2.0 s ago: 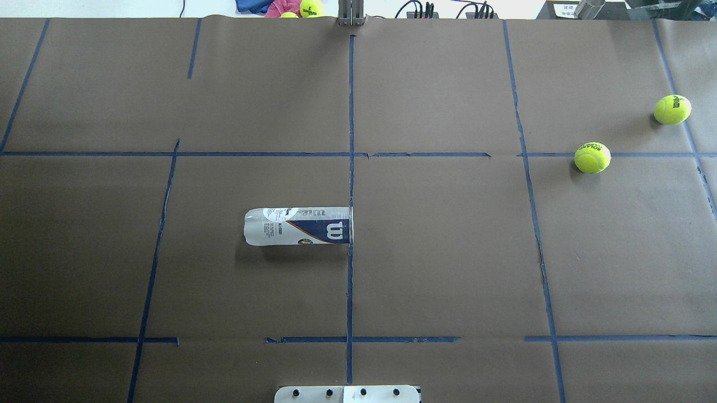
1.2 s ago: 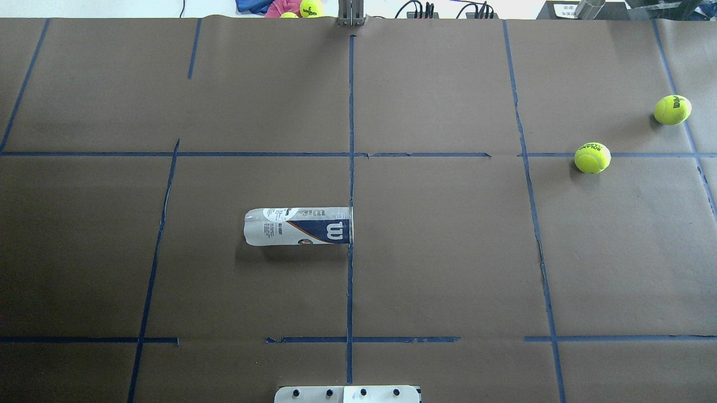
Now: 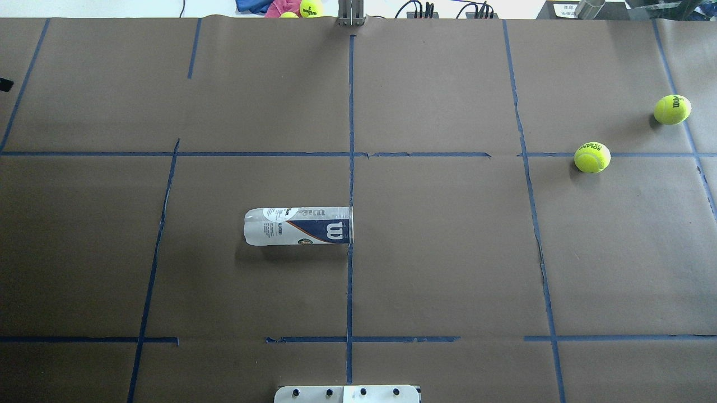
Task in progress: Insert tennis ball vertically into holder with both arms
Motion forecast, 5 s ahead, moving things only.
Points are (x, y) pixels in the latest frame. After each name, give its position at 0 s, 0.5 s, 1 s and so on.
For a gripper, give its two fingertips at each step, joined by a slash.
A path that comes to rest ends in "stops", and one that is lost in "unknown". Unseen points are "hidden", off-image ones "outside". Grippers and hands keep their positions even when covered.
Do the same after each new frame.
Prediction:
robot's left gripper: (49, 57)/(73, 89) (171, 70)/(186, 108) (275, 138)/(288, 179) (323, 166)/(333, 211) (334, 189)/(337, 235) (344, 197)/(347, 242) (344, 203)/(348, 246) (342, 207)/(345, 248) (338, 210)/(341, 249) (336, 212)/(339, 249) (339, 211)/(342, 243)

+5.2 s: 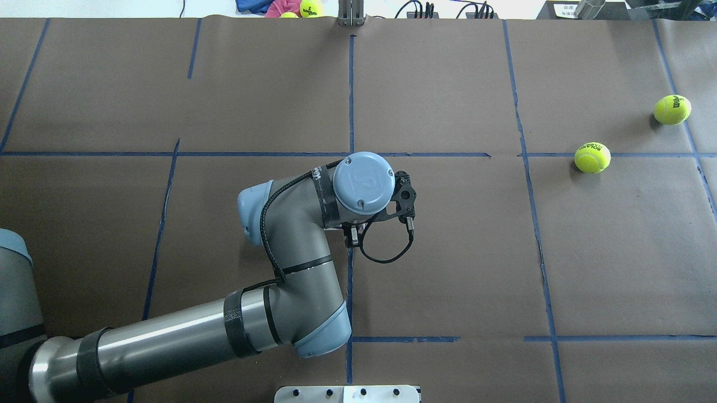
clear Wilson tennis ball can: (304, 215) (336, 176) (373, 148) (393, 132) (372, 136) (361, 161) (353, 179) (351, 180) stops
robot's left gripper: (345, 200)/(349, 232) (375, 148)/(384, 184) (421, 103)/(440, 140) (413, 93)/(435, 130) (384, 103)/(403, 137) (365, 133)/(383, 165) (358, 149)/(377, 181) (355, 146)/(376, 180) (349, 147)/(370, 182) stops
robot's right gripper: outside outside outside outside outside outside outside outside (683, 132)/outside (631, 132)/(664, 117) (583, 142)/(615, 127)

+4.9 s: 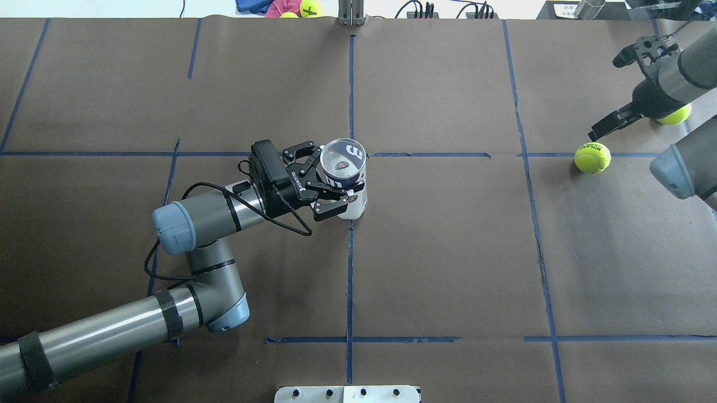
yellow tennis ball: (592, 158) (592, 158) (592, 158) (555, 141) (518, 123) (480, 106) (418, 113) (372, 132) (356, 146) (351, 153) (350, 153)
robot's right gripper: (591, 139)/(623, 124) (575, 153)/(605, 137) (571, 165)/(598, 151) (566, 157)/(588, 147) (531, 130)/(558, 123) (459, 107)/(493, 108) (383, 109)/(422, 114) (345, 131)/(384, 135) (334, 144)/(372, 148) (333, 149)/(370, 153) (332, 149)/(368, 154)

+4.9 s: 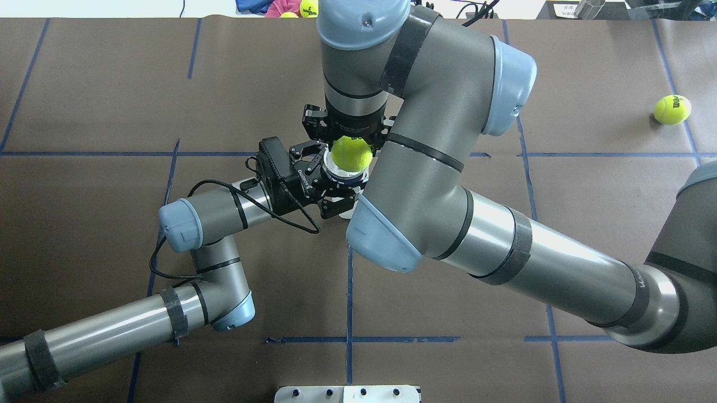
yellow tennis ball: (351, 153) (347, 153) (347, 188) (348, 197) (348, 197) (348, 197) (347, 195) stops
robot's right gripper: (333, 149)/(369, 154) (329, 148)/(365, 153) (320, 144)/(371, 150) (336, 121)/(389, 126) (441, 68)/(492, 64) (590, 52)/(632, 36) (665, 81)/(696, 61) (673, 109)/(700, 88) (664, 120)/(691, 97) (662, 125)/(690, 101) (660, 127)/(685, 105)

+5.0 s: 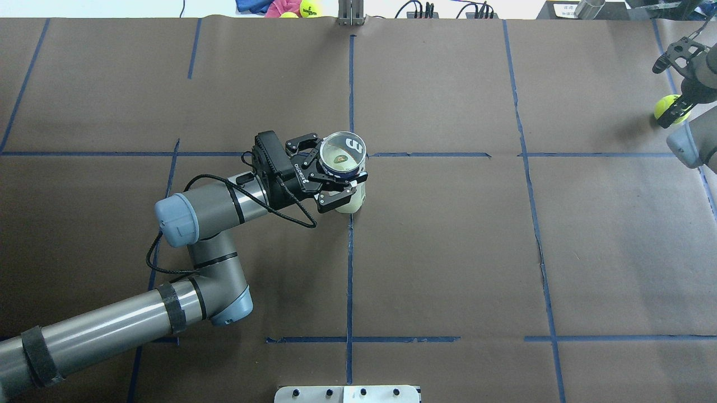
yellow tennis ball: (672, 110) (655, 92) (601, 85) (539, 85) (462, 97) (395, 105) (358, 111) (346, 130) (346, 149) (346, 167) (347, 177)
robot's right gripper: (660, 126)/(684, 105) (646, 109)/(666, 92) (601, 87)/(625, 76) (515, 96)/(545, 90) (419, 108)/(455, 110) (373, 114)/(411, 117) (334, 117)/(372, 120) (324, 138)/(361, 140) (317, 147)/(364, 148) (316, 147)/(369, 148) (356, 131)/(410, 127)

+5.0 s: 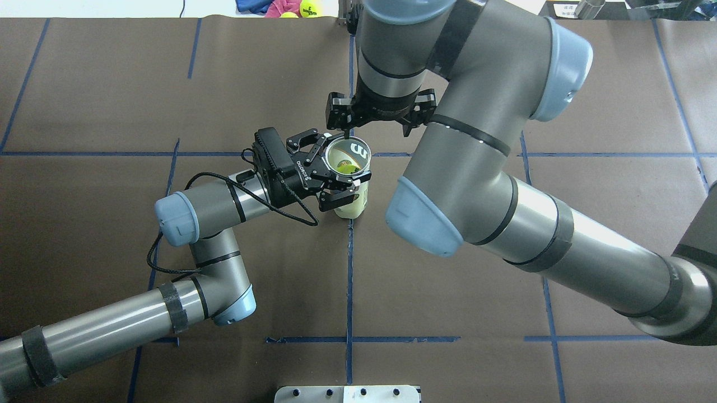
robot's left gripper: (351, 134)/(374, 171) (348, 107)/(373, 146) (317, 61)/(348, 96) (244, 20)/(276, 58) outside/(188, 18) outside/(113, 26) (12, 39)/(47, 70) outside outside outside outside
robot's right gripper: (359, 129)/(412, 126) (432, 97)/(483, 89) (562, 66)/(608, 50) (694, 75)/outside outside outside outside outside outside outside outside

